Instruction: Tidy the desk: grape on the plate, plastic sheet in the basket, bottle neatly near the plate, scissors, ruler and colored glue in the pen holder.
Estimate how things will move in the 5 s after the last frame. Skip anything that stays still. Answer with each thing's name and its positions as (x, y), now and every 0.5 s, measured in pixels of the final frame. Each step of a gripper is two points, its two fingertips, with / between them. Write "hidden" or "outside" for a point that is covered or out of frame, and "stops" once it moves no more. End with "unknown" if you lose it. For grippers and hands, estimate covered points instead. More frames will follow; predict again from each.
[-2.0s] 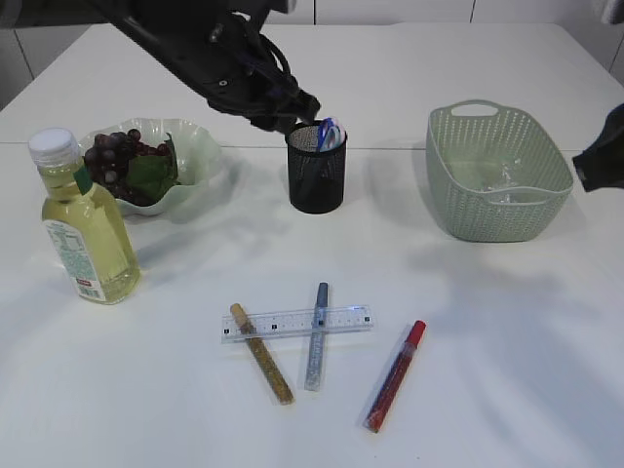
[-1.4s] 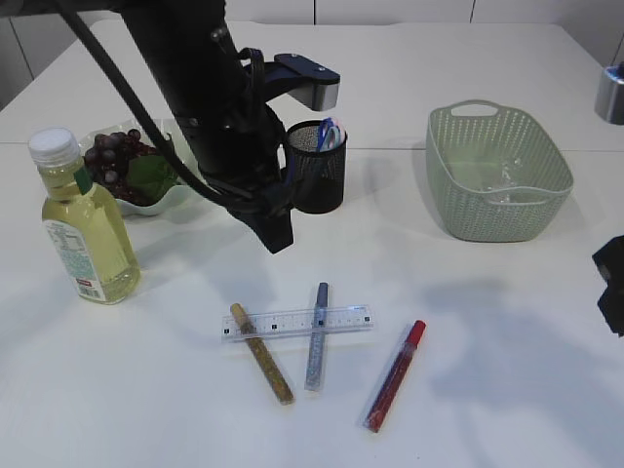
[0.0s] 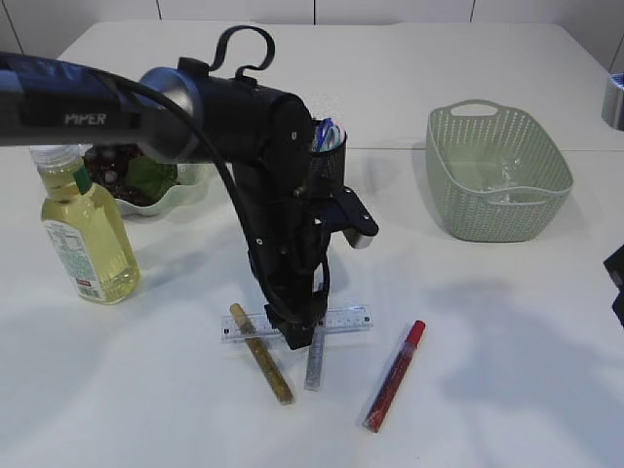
clear plastic ruler: (297, 323) (297, 323) (297, 323) (298, 315) (299, 299) (299, 281) (294, 239) (289, 198) (294, 116) (307, 62) (308, 78)
robot's left gripper: (284, 299)/(298, 337) (288, 291)/(301, 330) (287, 298)/(299, 337) (286, 304)/(298, 343) (284, 317)/(290, 337) (291, 281)/(303, 299) (290, 247)/(308, 258) (273, 211)/(293, 221) (290, 107)/(313, 113) (304, 48)/(327, 52) (308, 70)/(329, 74)
robot's right gripper: outside outside outside outside outside outside outside (620, 304)/outside (608, 277)/outside (615, 266)/outside (612, 262)/outside

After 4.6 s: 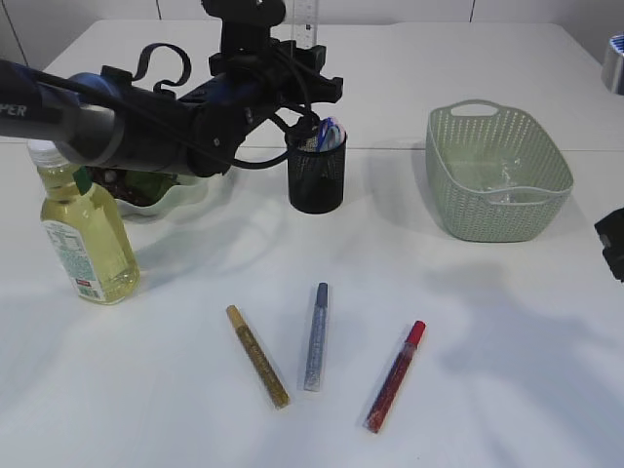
clear plastic ruler: (304, 64) (309, 82) (314, 99) (318, 111) (321, 125) (325, 147) stops
robot's left gripper: (302, 49)/(324, 53) (309, 80)/(330, 84) (311, 95)/(331, 100) (317, 100)/(336, 104) (317, 109)/(337, 113) (307, 121)/(337, 125) (308, 66)/(341, 71) (266, 120)/(301, 125) (264, 245)/(305, 252) (299, 314)/(338, 317) (306, 324)/(343, 328)
robot's right gripper: (615, 265)/outside (612, 262)/outside (612, 262)/outside (612, 261)/outside (609, 257)/outside (609, 256)/outside (610, 257)/outside outside outside stops

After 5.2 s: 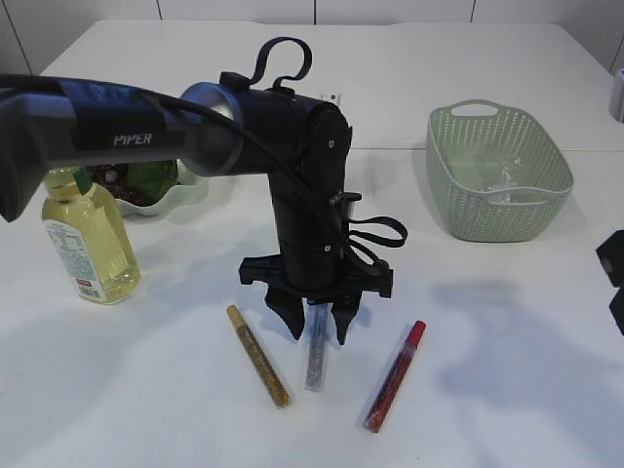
silver glitter glue pen: (317, 336) (317, 336) (317, 336) (317, 336) (317, 336) (318, 311) (320, 286) (322, 260) (336, 203) (328, 116) (321, 95)
robot's left gripper: (304, 330)/(340, 333) (304, 335)/(334, 338) (305, 334)/(332, 337) (307, 334)/(332, 337) (310, 338)/(329, 340) (311, 335)/(320, 337) (300, 288)/(309, 291) (320, 253)/(329, 256) (331, 216)/(335, 217) (331, 124)/(336, 125) (316, 46)/(320, 46)
robot's right gripper: (622, 322)/outside (622, 322)/outside (622, 322)/outside (622, 322)/outside (622, 322)/outside (622, 322)/outside (622, 322)/outside outside outside outside outside

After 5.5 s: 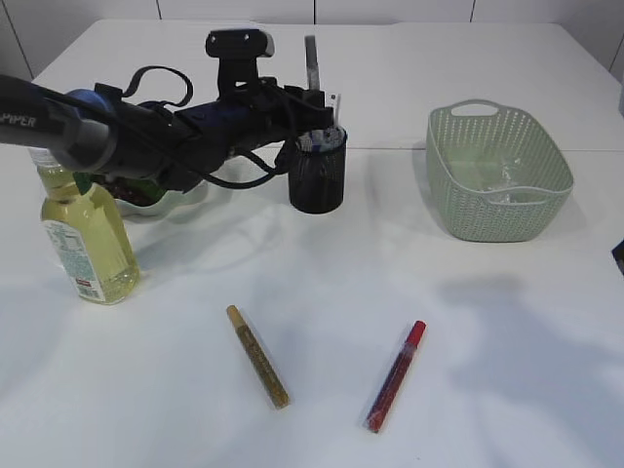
silver glitter glue pen: (315, 93) (313, 99) (310, 143) (308, 161) stops
robot's left gripper: (317, 99)/(321, 99) (312, 103)/(321, 104) (308, 106)/(324, 108) (241, 67)/(261, 67) (205, 170)/(228, 169) (122, 140)/(152, 139) (16, 139)/(51, 139) outside outside stops
robot's right gripper: outside outside outside outside outside (622, 311)/outside (577, 299)/(613, 299) (492, 351)/(529, 357) (411, 333)/(439, 344) (397, 318)/(423, 326) (400, 334)/(425, 345)

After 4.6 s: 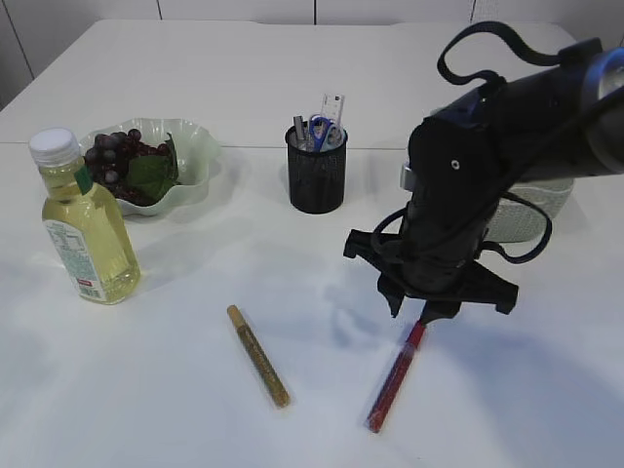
robot's right gripper: (393, 311)/(418, 320) (400, 334)/(425, 345) (397, 333)/(420, 345) (394, 327)/(419, 341) (394, 353)/(423, 368) (393, 356)/(422, 372) (392, 367)/(421, 383) (386, 369)/(416, 385) (382, 376)/(411, 393) (384, 377)/(407, 390) (387, 376)/(409, 388)

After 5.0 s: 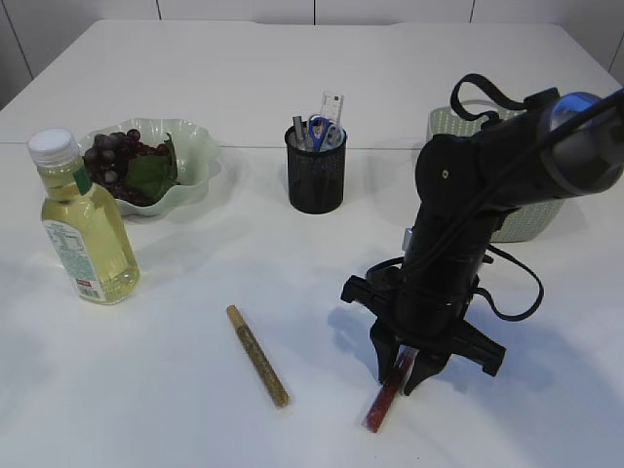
robot's right gripper: (387, 376)/(409, 388) (387, 376)/(409, 388) (389, 377)/(407, 387) (392, 377)/(410, 386) (395, 380)/(413, 389) (393, 379)/(415, 390) (393, 379)/(416, 389) (396, 383)/(419, 393) stops

